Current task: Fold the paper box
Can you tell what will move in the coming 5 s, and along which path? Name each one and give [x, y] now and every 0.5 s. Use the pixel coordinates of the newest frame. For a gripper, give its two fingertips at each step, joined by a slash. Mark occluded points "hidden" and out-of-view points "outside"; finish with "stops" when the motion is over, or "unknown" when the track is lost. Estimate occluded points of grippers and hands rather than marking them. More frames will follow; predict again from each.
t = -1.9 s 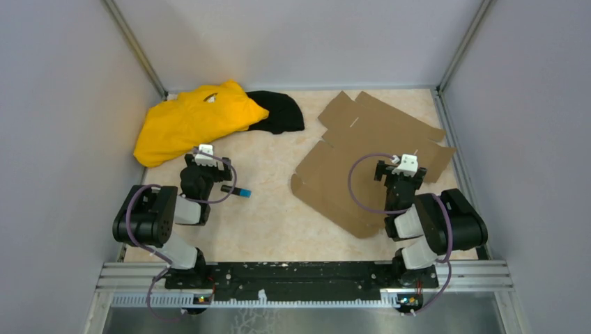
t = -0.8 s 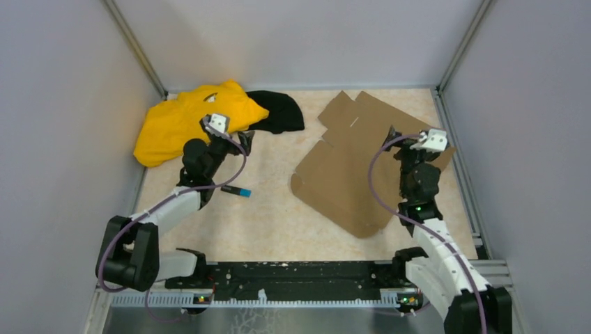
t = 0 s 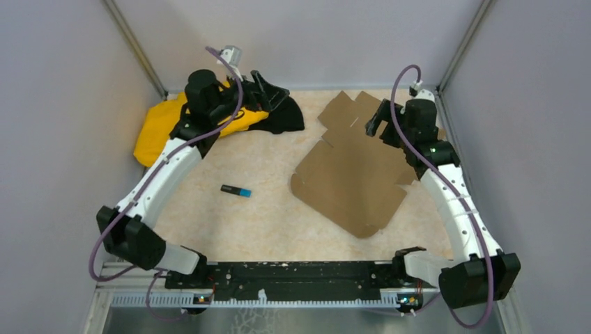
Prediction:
robot's left gripper: [269, 88]/[288, 91] [294, 99]/[299, 99] [301, 118]/[301, 118] [305, 126]/[308, 126] [306, 126]/[317, 128] [308, 116]/[320, 120] [316, 130]/[327, 135] [321, 133]/[332, 139] [323, 134]/[333, 139] [329, 135]/[331, 136] [322, 142]/[324, 143]
robot's right gripper: [369, 124]/[393, 133] [405, 154]/[405, 154] [418, 179]/[418, 179] [417, 191]/[421, 195] [407, 178]/[422, 193] [403, 177]/[417, 191] [405, 173]/[419, 188] [402, 176]/[413, 189] [403, 177]/[411, 186] [406, 181]/[407, 183] [403, 176]/[403, 177]

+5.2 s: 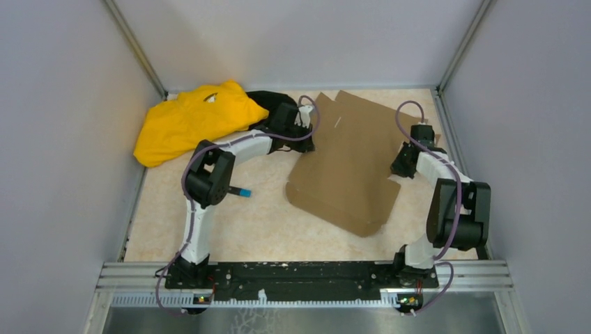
flat brown cardboard box blank: [355, 161] [347, 159] [351, 161] [351, 161] [351, 161] [351, 161] [352, 160] [351, 160] [342, 165] [329, 175] [325, 173]
robot's left gripper: [313, 148]/[314, 149] [295, 164]/[297, 165] [283, 131]/[293, 133] [305, 138]/[314, 142] [304, 136]/[314, 140] [306, 138]/[314, 141] [314, 137]/[315, 137] [317, 136]/[318, 137] [303, 151]/[304, 151] [282, 170]/[285, 171] [267, 161]/[281, 164]
robot's right gripper: [393, 172]/[393, 172] [385, 168]/[386, 169] [388, 171]/[388, 171] [388, 170]/[388, 171] [387, 170]/[388, 170] [387, 170]/[388, 170] [388, 169]/[388, 170] [392, 173]/[393, 173] [384, 174]/[385, 174] [367, 172]/[368, 172] [358, 164]/[371, 166]

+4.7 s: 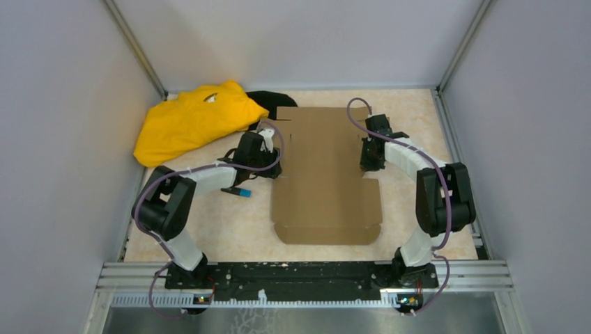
robot's left gripper: [271, 168]/[282, 171] [259, 155]/[280, 158] [251, 161]/[272, 162] [259, 171]/[269, 171] [270, 164]/[280, 164] [280, 163]/[290, 164] [288, 166]/[300, 167] [289, 165]/[302, 166] [290, 162]/[304, 164] [288, 162]/[302, 164] [277, 169]/[294, 171]
robot's right gripper: [363, 169]/[366, 170] [360, 156]/[375, 159] [375, 162]/[396, 169] [385, 166]/[390, 167] [377, 166]/[381, 168] [367, 167]/[371, 168] [361, 168]/[365, 169] [354, 167]/[358, 168] stops

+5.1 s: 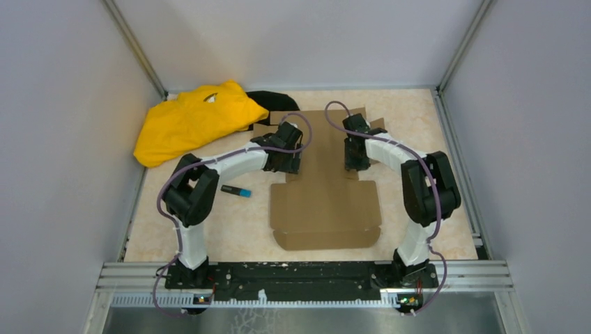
robot's left gripper: [274, 166]/[293, 169] [253, 103]/[270, 101] [261, 115]/[264, 115] [251, 115]/[254, 115] [253, 116]/[257, 115] stops
robot's right gripper: [349, 169]/[356, 169] [367, 100]/[380, 104] [368, 112]/[373, 114] [373, 112]/[378, 114] [369, 117]/[375, 120] [361, 117]/[367, 119] [349, 120]/[355, 121] [351, 117]/[358, 118] [347, 113]/[354, 113] [337, 113]/[344, 113] [334, 119]/[340, 119]

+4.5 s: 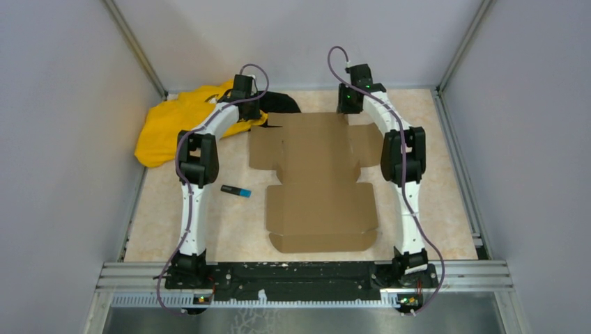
robot's left gripper: [256, 117]/[260, 117] [256, 117]/[260, 117] [257, 118]/[265, 117] [259, 118]/[267, 118] [261, 120]/[267, 120] [261, 113]/[269, 113] [275, 118]/[276, 118] [271, 126]/[271, 126] [266, 125]/[267, 125] [271, 124]/[272, 123] [277, 122]/[281, 122]
robot's right gripper: [337, 113]/[344, 113] [334, 119]/[341, 120] [331, 119]/[338, 118] [335, 124]/[342, 124] [335, 127]/[345, 126] stops

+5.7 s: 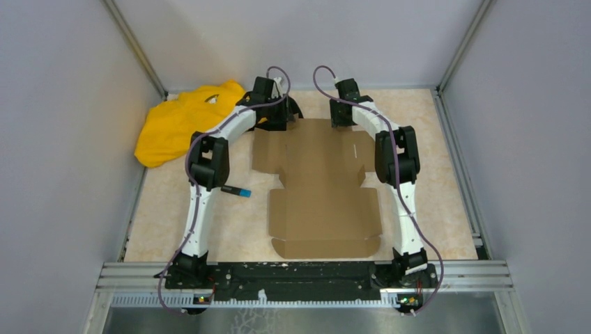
robot's left gripper: [288, 121]/[295, 120] [290, 121]/[297, 121] [291, 122]/[298, 123] [291, 124]/[298, 125] [285, 123]/[298, 124] [271, 76]/[296, 77] [282, 89]/[301, 77] [267, 106]/[277, 97] [303, 113]/[320, 104] [265, 130]/[283, 122] [265, 137]/[285, 132]
robot's right gripper: [335, 128]/[346, 127] [335, 128]/[346, 127] [335, 129]/[346, 128] [335, 129]/[345, 128] [334, 129]/[345, 128] [330, 124]/[354, 125] [338, 120]/[365, 125] [342, 141]/[367, 147] [343, 141]/[369, 145] [333, 116]/[354, 117] [319, 114]/[335, 105]

